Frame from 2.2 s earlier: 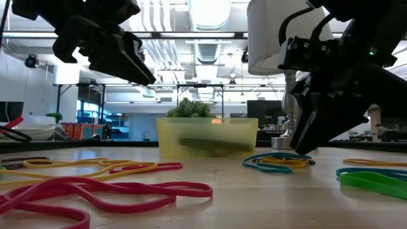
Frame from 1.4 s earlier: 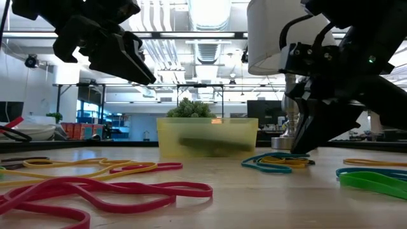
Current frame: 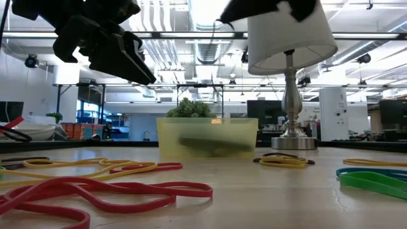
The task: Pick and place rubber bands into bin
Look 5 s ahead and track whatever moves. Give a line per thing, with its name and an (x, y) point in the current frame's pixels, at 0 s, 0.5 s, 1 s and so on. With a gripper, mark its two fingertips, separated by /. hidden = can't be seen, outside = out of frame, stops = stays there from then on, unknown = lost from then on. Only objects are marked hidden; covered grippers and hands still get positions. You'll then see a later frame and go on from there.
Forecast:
blue rubber band: (220, 50) (220, 90) (220, 124) (218, 132) (216, 141) (215, 146) stops
yellow rubber band: (76, 163) (76, 163) (76, 163) (76, 163) (76, 163) (76, 163) (76, 163) (76, 163) (76, 163) (79, 163) (136, 123)
robot's left gripper: (153, 80)/(149, 82) (153, 80)/(149, 82) (153, 80)/(149, 82) (154, 80)/(149, 82) (151, 84)/(147, 86) (148, 84)/(142, 85) (127, 85)/(112, 81) (97, 137)/(82, 139) (102, 159)/(90, 165) (97, 165)/(96, 165) (159, 98)/(159, 98)
robot's right gripper: (222, 22)/(222, 22) (212, 62)/(212, 62) (223, 100)/(223, 100) (225, 103)/(226, 102) (222, 70)/(220, 70) (330, 59)/(322, 59) outside/(405, 16) (402, 48)/(395, 48) (405, 41)/(397, 41) stops

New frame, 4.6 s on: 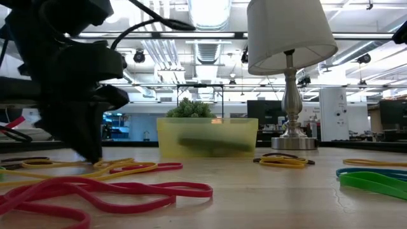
yellow rubber band: (79, 163) (144, 116) (189, 113) (203, 126) (206, 134) stops
robot's left gripper: (102, 160)/(102, 161) (164, 91)/(164, 91) (193, 81)/(193, 81) (197, 98)/(197, 99) (198, 92)/(200, 100) (187, 66)/(189, 75) (170, 52)/(172, 60) (169, 54)/(171, 61) stops
robot's right gripper: (406, 40)/(398, 40) (406, 41)/(399, 41) (405, 46)/(398, 46) (405, 52)/(398, 52) (404, 52)/(397, 52) (338, 94)/(333, 92) (300, 150)/(297, 146) (292, 156)/(289, 152) (287, 161)/(284, 157) (284, 157)/(284, 157) (285, 126)/(285, 126)

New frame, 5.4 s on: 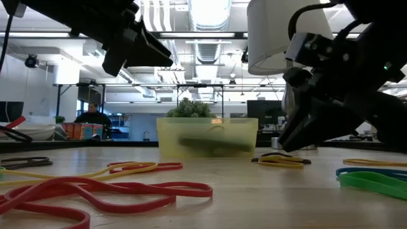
black rubber band: (281, 158) (281, 158) (282, 155) (282, 105) (277, 83) (243, 100) (223, 109) (216, 124) (213, 145) stops
yellow rubber band: (281, 162) (281, 162) (282, 162) (279, 155) (265, 164) stops
robot's left gripper: (169, 55)/(171, 63) (169, 55)/(171, 63) (168, 58)/(169, 65) (168, 58)/(169, 65) (168, 57)/(169, 65) (168, 57)/(169, 65) (167, 60)/(168, 68) (166, 61)/(167, 69) (166, 61)/(167, 69) (166, 65)/(163, 73) (148, 88)/(133, 90)
robot's right gripper: (284, 150)/(281, 145) (281, 162)/(277, 156) (280, 150)/(280, 150) (282, 75)/(282, 75) (278, 34)/(278, 34) (226, 56)/(226, 56) (218, 74)/(218, 74) (208, 88)/(208, 88) (204, 100)/(205, 96) (227, 104)/(225, 97) (301, 67)/(293, 63)

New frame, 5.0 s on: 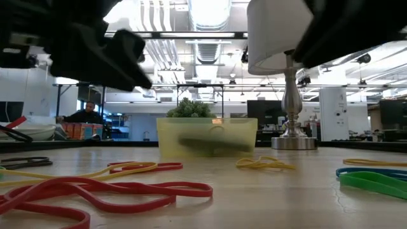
long yellow rubber band: (76, 174) (76, 174) (76, 174) (76, 174) (77, 172) (90, 162) (121, 141) (153, 104) (169, 81) (178, 90) (199, 106)
robot's left gripper: (148, 88)/(133, 90) (123, 121)/(94, 122) (109, 157)/(79, 160) (79, 173)/(47, 177) (69, 198)/(37, 207) (64, 194)/(63, 194) (123, 125)/(123, 125) (157, 66)/(157, 66) (166, 47)/(166, 47) (168, 56)/(168, 56) (195, 79)/(195, 79)
robot's right gripper: (301, 67)/(293, 63) (339, 53)/(328, 51) (340, 55)/(330, 53) (339, 56)/(331, 55) (341, 62)/(332, 61) (342, 68)/(334, 66) (342, 72)/(335, 70) (342, 74)/(335, 72) (342, 78)/(335, 76) stops

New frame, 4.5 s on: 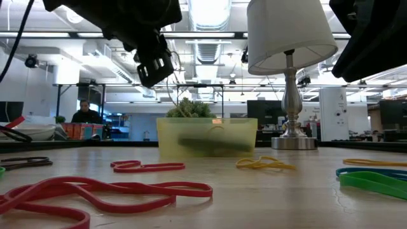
long yellow rubber band: (178, 90) (199, 106) (205, 122) (206, 136) stops
yellow rubber band: (265, 163) (265, 163) (265, 163) (265, 163) (265, 164) (265, 164) (266, 164) (269, 161) (266, 127) (229, 112) (210, 105)
robot's left gripper: (168, 56)/(168, 56) (195, 79)/(195, 79) (202, 93)/(202, 93) (200, 91)/(202, 99) (192, 84)/(186, 88) (158, 61)/(149, 62) (149, 47)/(139, 46) (150, 45)/(140, 45) (150, 45)/(140, 44) (150, 44)/(140, 44) (147, 50)/(137, 50)
robot's right gripper: (342, 79)/(335, 77) (342, 79)/(336, 77) (342, 80)/(336, 78) (342, 80)/(336, 78) (318, 108)/(311, 107) (279, 143)/(269, 139) (266, 171)/(252, 164) (271, 175)/(270, 174) (252, 107)/(252, 107) (221, 75)/(221, 75) (206, 65)/(206, 65)

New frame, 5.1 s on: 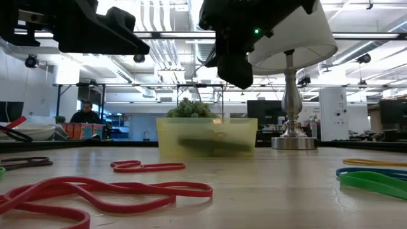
yellow rubber band: (207, 103) (212, 131) (213, 135) (214, 139) stops
red rubber band: (147, 167) (147, 167) (147, 167) (147, 167) (147, 167) (148, 167) (149, 167) (150, 158) (159, 126) (175, 109) (190, 106)
robot's left gripper: (147, 50)/(137, 50) (147, 50)/(137, 50) (147, 50)/(137, 50) (120, 96)/(107, 96) (122, 139)/(105, 143) (124, 166)/(111, 170) (93, 209)/(92, 209) (130, 149)/(130, 149) (156, 84)/(156, 84) (165, 48)/(165, 48) (187, 61)/(187, 61)
robot's right gripper: (207, 65)/(207, 65) (207, 95)/(207, 95) (214, 118)/(213, 114) (244, 58)/(239, 58) (337, 5)/(313, 15) (346, 7)/(322, 16) (349, 16)/(325, 25) (354, 20)/(329, 28) (354, 21)/(329, 29) (353, 21)/(329, 29) (353, 24)/(329, 31)

